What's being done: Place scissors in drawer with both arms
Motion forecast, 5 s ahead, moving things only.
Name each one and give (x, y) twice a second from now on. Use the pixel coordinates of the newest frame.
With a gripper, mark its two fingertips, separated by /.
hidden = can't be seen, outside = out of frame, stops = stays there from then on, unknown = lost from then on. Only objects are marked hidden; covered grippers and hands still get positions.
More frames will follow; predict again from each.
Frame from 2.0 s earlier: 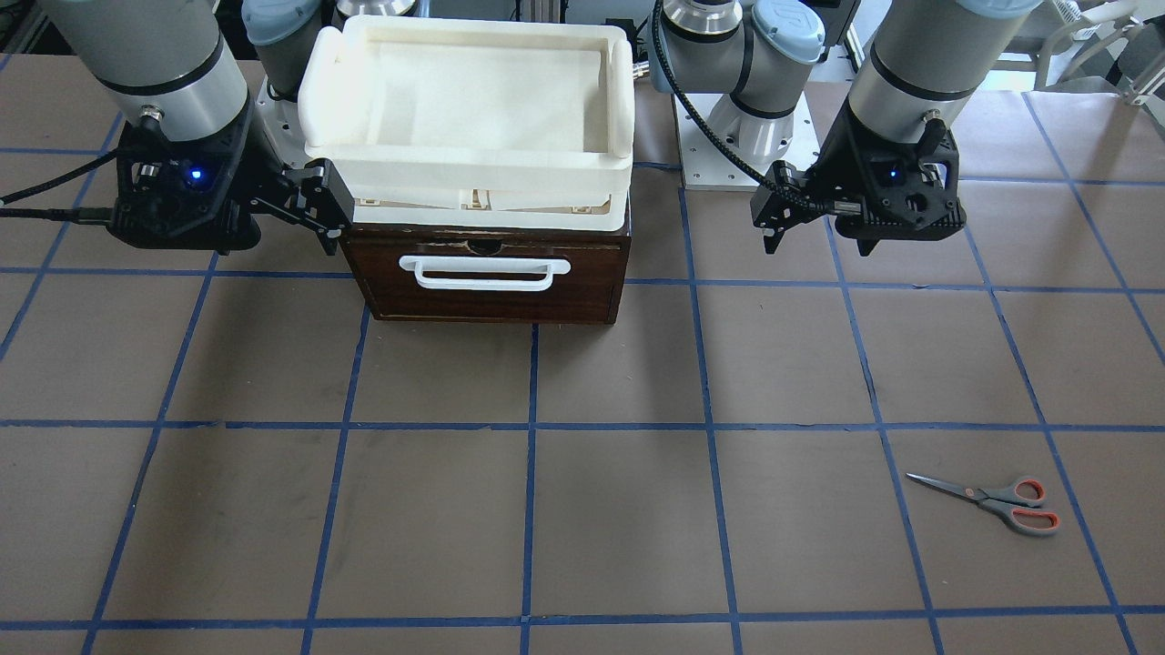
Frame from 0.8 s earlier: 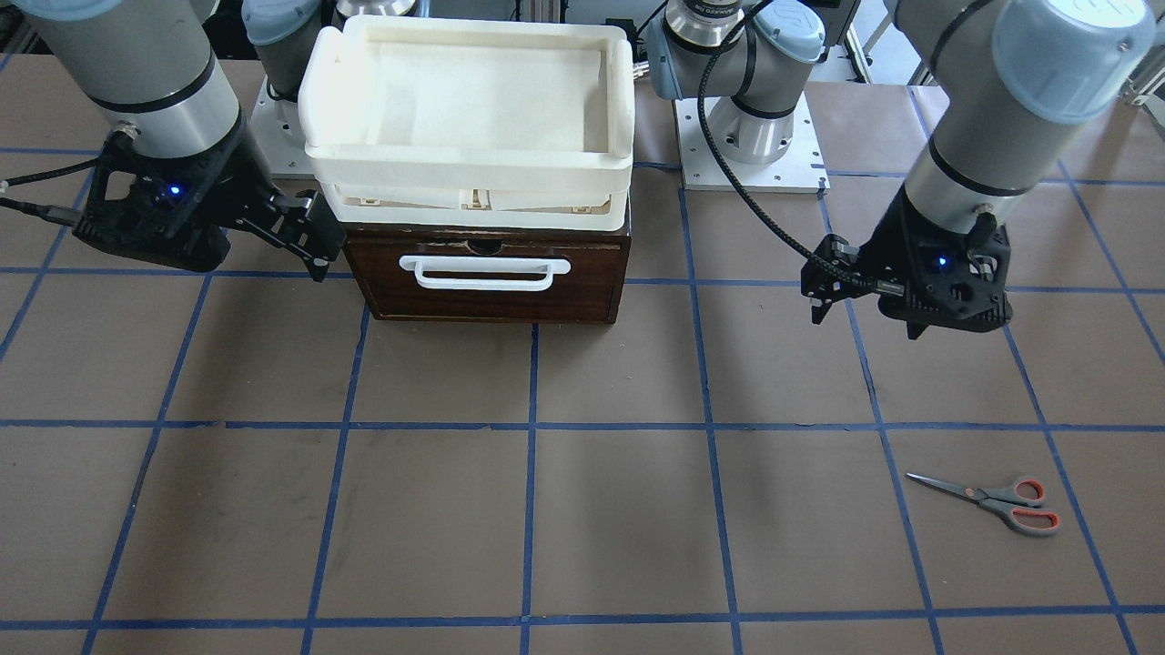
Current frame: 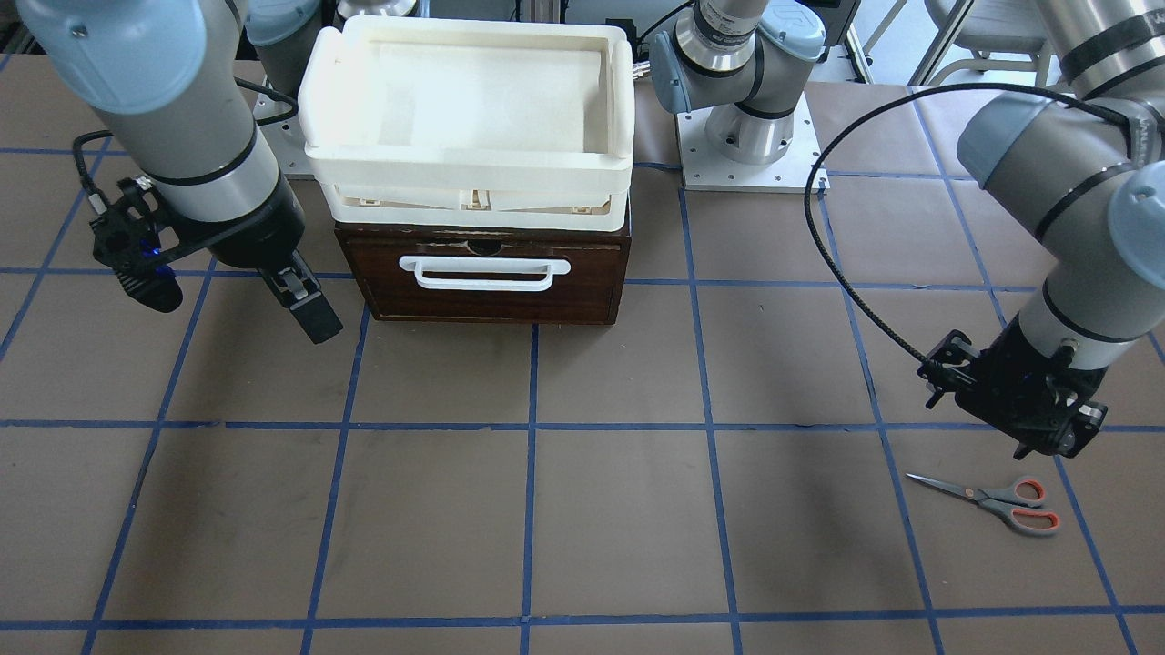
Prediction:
grey and orange scissors: (999, 502) (999, 502) (999, 502) (999, 502) (999, 500) (999, 499) (999, 499) (1000, 498) (1002, 496) (1022, 487) (1053, 475)
robot's left gripper: (1025, 472)/(951, 419) (1048, 492)/(1012, 429) (1033, 506)/(1017, 447) (1009, 518)/(1004, 463) (996, 515)/(993, 466) (989, 511)/(987, 469) (987, 510)/(985, 472) (982, 504)/(980, 475) (987, 504)/(985, 482) (1003, 506)/(1001, 485) (1033, 486)/(1030, 464)
robot's right gripper: (357, 337)/(323, 269) (419, 350)/(402, 278) (447, 355)/(440, 283) (470, 353)/(466, 283) (478, 352)/(478, 282) (476, 350)/(479, 281) (474, 341)/(478, 272) stops

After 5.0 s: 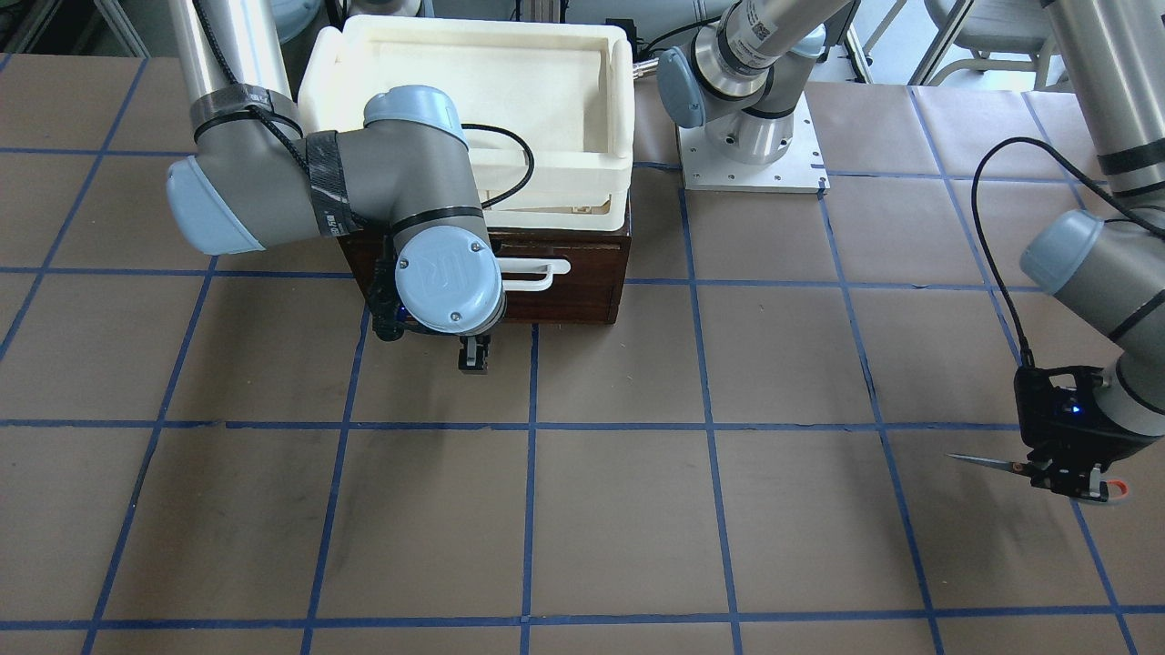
grey and orange scissors: (1054, 475) (1041, 432) (997, 400) (950, 370) (916, 340) (891, 315) (886, 304) (886, 304) (886, 298) stops
wooden drawer with white handle: (486, 247) (486, 249) (485, 253) (484, 258) (483, 265) (482, 274) (480, 287) (479, 299) (478, 306) (477, 313) (476, 317)
robot's left gripper: (1034, 485)/(1031, 463) (1027, 448)/(1021, 425) (980, 410)/(972, 386) (924, 374)/(916, 349) (886, 346)/(878, 322) (874, 319)/(867, 295) (874, 316)/(866, 292) (873, 316)/(866, 292) (873, 312)/(866, 289) stops
robot's right gripper: (477, 337)/(480, 270) (479, 345)/(482, 278) (481, 355)/(481, 288) (484, 372)/(479, 305) (483, 386)/(476, 318) (486, 409)/(479, 341) (483, 425)/(476, 354) (481, 442)/(473, 371) (480, 453)/(470, 381) (472, 464)/(461, 391) (472, 473)/(461, 400)

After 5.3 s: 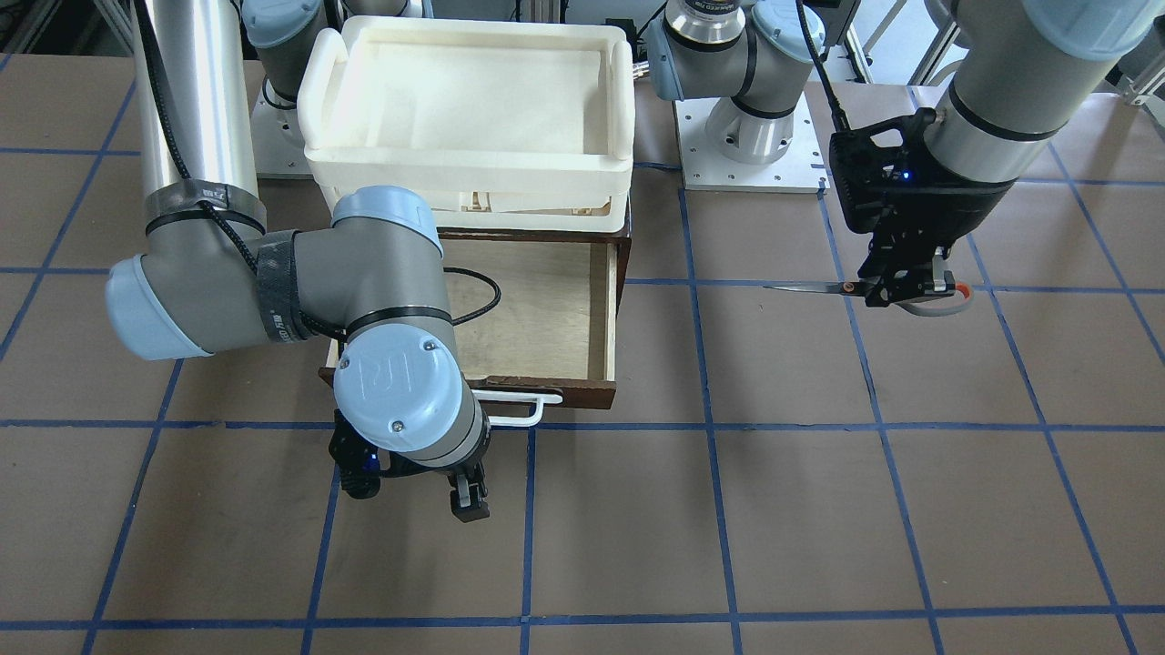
grey and orange scissors: (885, 291) (887, 289) (874, 288) (830, 289) (785, 290) (717, 294) (629, 299) (579, 304) (540, 310) (529, 322) (523, 323)
robot's left gripper: (871, 304)/(864, 280) (872, 301)/(865, 278) (873, 302)/(866, 278) (860, 302)/(854, 279) (799, 308)/(794, 284) (680, 307)/(677, 284) (615, 317)/(613, 293) (560, 325)/(559, 302) (527, 323)/(528, 301) (517, 337)/(517, 315) (504, 338)/(505, 316)
robot's right gripper: (474, 480)/(462, 406) (476, 490)/(463, 416) (472, 480)/(459, 405) (438, 450)/(418, 373) (346, 409)/(288, 346) (244, 355)/(167, 302) (229, 332)/(140, 293) (211, 306)/(114, 275) (231, 296)/(136, 270) stops

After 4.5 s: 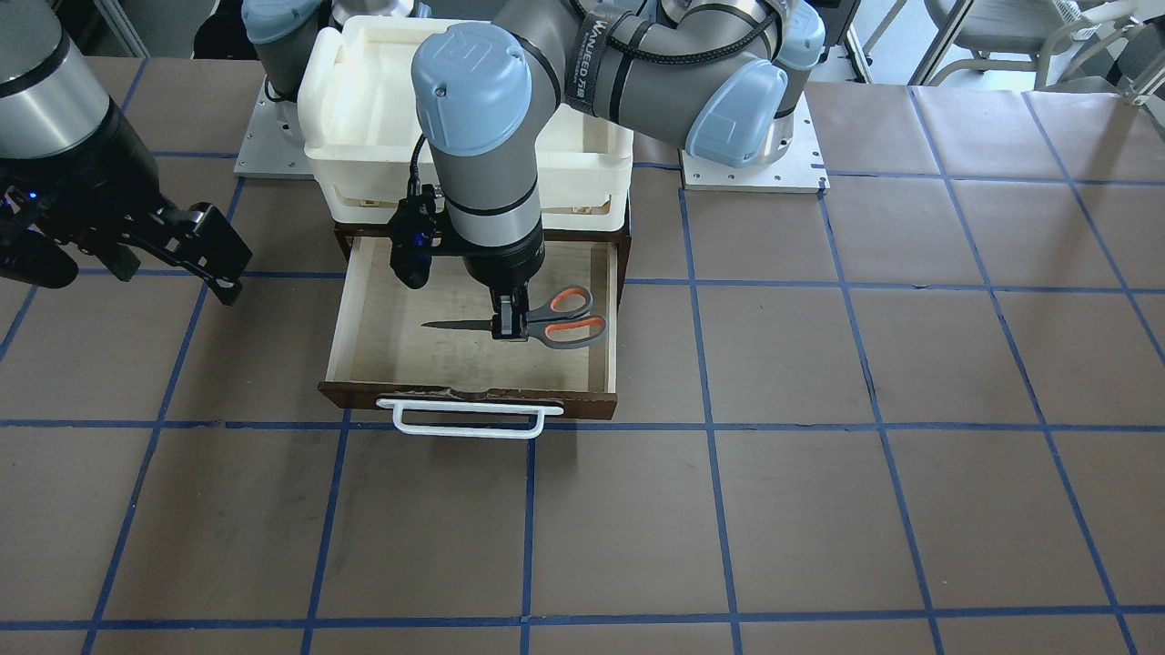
grey and orange scissors: (530, 322) (523, 323) (517, 325) (511, 325) (509, 323) (506, 320) (504, 319) (504, 326) stops
robot's left gripper: (517, 336)/(517, 314) (505, 338)/(506, 316) (502, 337)/(503, 315) (501, 341)/(501, 320) (500, 341)/(501, 320) (496, 337)/(497, 316) (490, 331)/(492, 310) (488, 330)/(490, 303) (475, 324)/(478, 283) (533, 324)/(530, 274) (773, 335)/(734, 271)
robot's right gripper: (234, 295)/(139, 271) (234, 293)/(138, 273) (238, 295)/(143, 275) (238, 295)/(143, 275) (227, 290)/(130, 268) (223, 280)/(124, 257) (230, 275)/(133, 253) (231, 274)/(134, 253) (235, 268)/(138, 247) (240, 267)/(144, 246) (297, 255)/(199, 242)

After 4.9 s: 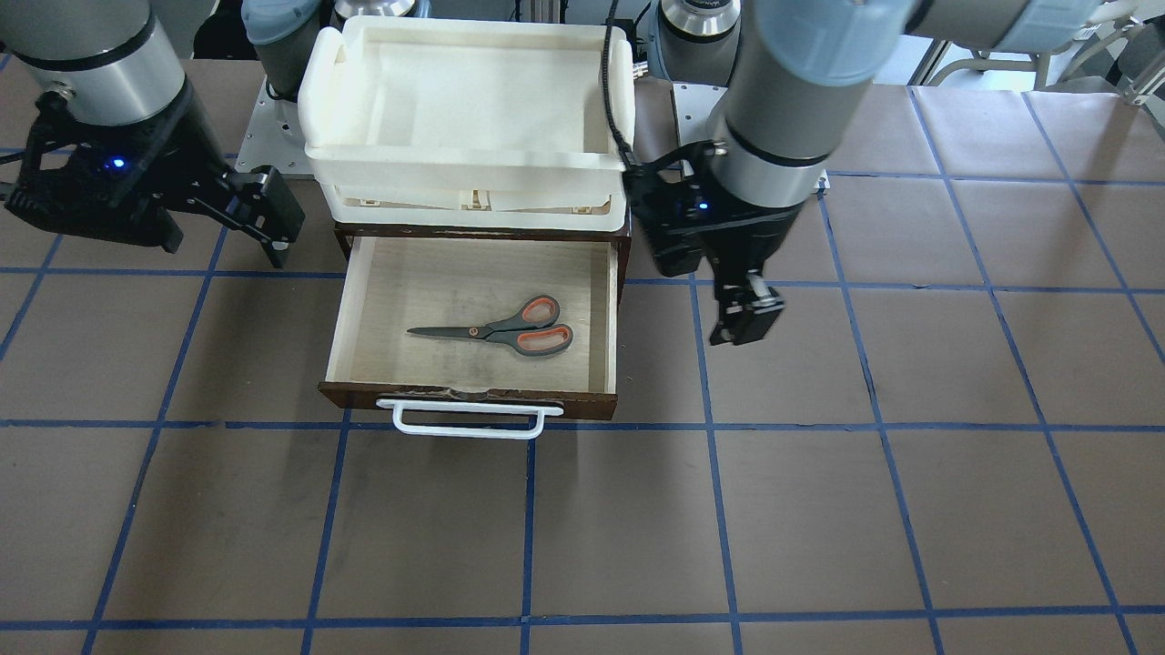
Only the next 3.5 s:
robot's left gripper: (712, 338)/(683, 275) (876, 298)/(806, 236) (868, 287)/(779, 253) (832, 247)/(745, 247) (809, 215)/(727, 221) (813, 221)/(730, 227) (814, 224)/(732, 230) (818, 226)/(737, 235)
robot's right gripper: (280, 259)/(182, 243) (320, 246)/(222, 241) (330, 228)/(234, 229) stops

